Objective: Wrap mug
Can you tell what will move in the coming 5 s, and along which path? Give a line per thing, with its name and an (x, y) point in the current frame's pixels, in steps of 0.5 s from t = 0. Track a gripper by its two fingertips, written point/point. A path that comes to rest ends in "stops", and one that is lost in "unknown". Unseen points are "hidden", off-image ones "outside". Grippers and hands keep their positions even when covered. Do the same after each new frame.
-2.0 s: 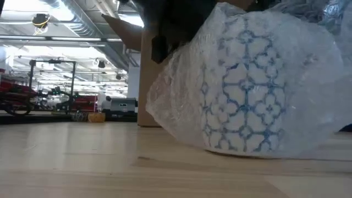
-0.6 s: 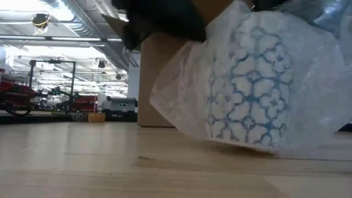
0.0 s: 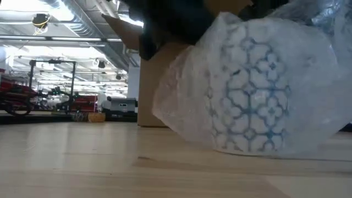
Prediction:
white mug with blue pattern: (250, 88) (250, 88) (251, 87) (237, 86) (232, 87) (231, 87) (229, 87) stops
clear bubble wrap: (262, 80) (263, 78) (266, 78) (259, 77) (256, 77) (254, 76) stops
left gripper: (227, 53)/(219, 55) (227, 54)/(219, 56) (224, 53)/(218, 55) (231, 39)/(224, 41) (230, 36)/(223, 38) (228, 36)/(221, 38) (226, 30)/(219, 32) (225, 15)/(217, 17) (223, 3)/(215, 5) (218, 6)/(210, 7) (223, 31)/(215, 34)
right gripper: (263, 29)/(271, 30) (302, 23)/(310, 24) (307, 29)/(316, 31) (287, 50)/(296, 51) (286, 50)/(296, 51) (292, 43)/(302, 44) (297, 39)/(307, 41) (300, 41)/(310, 42) (302, 42)/(312, 44) (300, 40)/(310, 42) (290, 32)/(300, 33)

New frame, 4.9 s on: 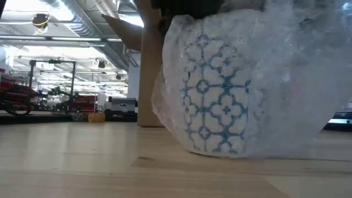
white mug with blue pattern: (228, 87) (226, 87) (227, 85) (229, 84) (229, 84) (225, 85) (220, 85) (217, 86) (224, 84) (230, 83) (236, 80)
clear bubble wrap: (254, 76) (251, 75) (254, 75) (255, 75) (255, 75) (250, 74) (245, 74) (243, 74) (249, 73) (256, 72) (257, 71)
left gripper: (223, 30)/(215, 33) (223, 36)/(215, 39) (200, 0)/(192, 1) (206, 0)/(198, 1) (230, 4)/(222, 7) (224, 17)/(216, 20) (219, 30)/(211, 33) (214, 40)/(206, 42) (215, 35)/(207, 38) (216, 30)/(208, 33) (223, 28)/(215, 31)
right gripper: (293, 32)/(303, 34) (281, 30)/(290, 32) (294, 37)/(304, 38) (299, 37)/(309, 38) (299, 37)/(309, 38) (287, 33)/(297, 35) (276, 29)/(286, 31) (269, 25)/(279, 27) (284, 21)/(294, 22) (299, 16)/(309, 17) (290, 17)/(300, 19)

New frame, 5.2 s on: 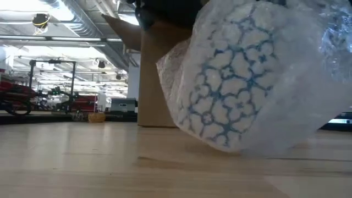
white mug with blue pattern: (239, 78) (238, 79) (305, 107) (299, 107) (292, 107) (287, 105) (282, 101) (261, 81) (252, 85) (247, 90) (243, 92)
clear bubble wrap: (256, 71) (249, 74) (256, 107) (260, 108) (265, 109) (270, 107) (268, 102) (266, 82) (255, 87) (251, 89) (250, 88)
left gripper: (228, 29)/(219, 31) (197, 45)/(190, 47) (196, 40)/(190, 46) (235, 46)/(226, 55) (273, 52)/(261, 64) (300, 74)/(285, 89) (295, 96)/(277, 115) (258, 112)/(245, 124) outside outside (225, 12)/(216, 17)
right gripper: (281, 19)/(290, 21) (258, 15)/(267, 18) (221, 46)/(232, 42) (240, 47)/(251, 44) (259, 48)/(270, 45) (278, 52)/(289, 50) (283, 56)/(294, 54) (289, 58)/(281, 49) (284, 76)/(271, 62) (288, 64)/(288, 59) (294, 48)/(307, 52)

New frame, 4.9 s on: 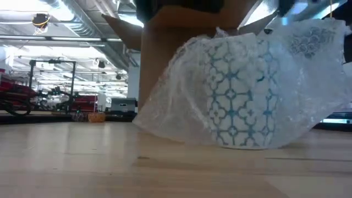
clear bubble wrap: (250, 88) (250, 88) (249, 89) (249, 88) (247, 87) (246, 87) (246, 87) (246, 86) (242, 84) (238, 84) (238, 85)
left gripper: (223, 8)/(215, 12) (233, 31)/(224, 34) (243, 54)/(234, 57) (243, 54)/(235, 57) (241, 54)/(233, 57) (241, 54)/(233, 57) (241, 54)/(233, 57) (242, 54)/(233, 57) (241, 54)/(233, 56) (242, 48)/(234, 51) (248, 33)/(240, 37)
right gripper: (294, 48)/(307, 53) (293, 47)/(305, 51) (293, 46)/(304, 49) (263, 37)/(273, 40) (252, 30)/(260, 31) (251, 25)/(258, 27) (250, 21)/(258, 24) (265, 31)/(274, 33) (274, 39)/(285, 42) (256, 28)/(265, 31) (260, 32)/(270, 34)

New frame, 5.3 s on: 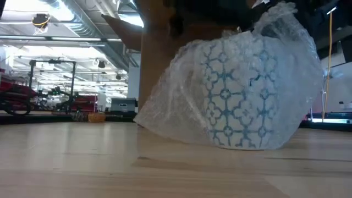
left gripper: (252, 25)/(243, 29) (256, 38)/(248, 42) (252, 45)/(243, 48) (245, 50)/(237, 53) (241, 47)/(233, 50) (240, 47)/(231, 50) (240, 51)/(232, 54) (241, 55)/(233, 58) (241, 55)/(233, 58) (241, 53)/(233, 56) (239, 45)/(231, 49)
right gripper: (263, 34)/(273, 36) (268, 35)/(277, 37) (278, 39)/(288, 41) (289, 44)/(299, 46) (268, 36)/(278, 39) (258, 30)/(267, 33) (264, 27)/(274, 30) (277, 27)/(289, 27) (305, 35)/(319, 28) (286, 31)/(297, 34) (264, 33)/(274, 36)

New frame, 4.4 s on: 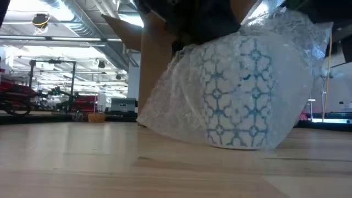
white mug with blue pattern: (238, 92) (237, 92) (237, 92) (238, 92) (237, 92) (235, 92) (233, 92) (233, 93) (233, 93) (230, 94) (228, 94)
clear bubble wrap: (239, 84) (239, 84) (238, 85) (239, 84) (236, 85) (228, 90) (224, 92) (225, 93) (225, 93) (222, 93) (218, 94)
left gripper: (241, 54)/(233, 57) (240, 47)/(231, 50) (237, 45)/(229, 49) (234, 53)/(226, 56) (235, 54)/(227, 57) (232, 54)/(224, 57) (243, 35)/(235, 39) (246, 49)/(237, 52) (246, 54)/(237, 57) (244, 55)/(236, 58) (241, 56)/(233, 59)
right gripper: (291, 30)/(301, 34) (269, 33)/(279, 35) (255, 35)/(265, 37) (254, 36)/(264, 38) (254, 29)/(264, 32) (250, 40)/(260, 42) (244, 43)/(254, 45) (250, 21)/(257, 24) (302, 72)/(293, 56) (296, 75)/(288, 61) (272, 61)/(271, 56)

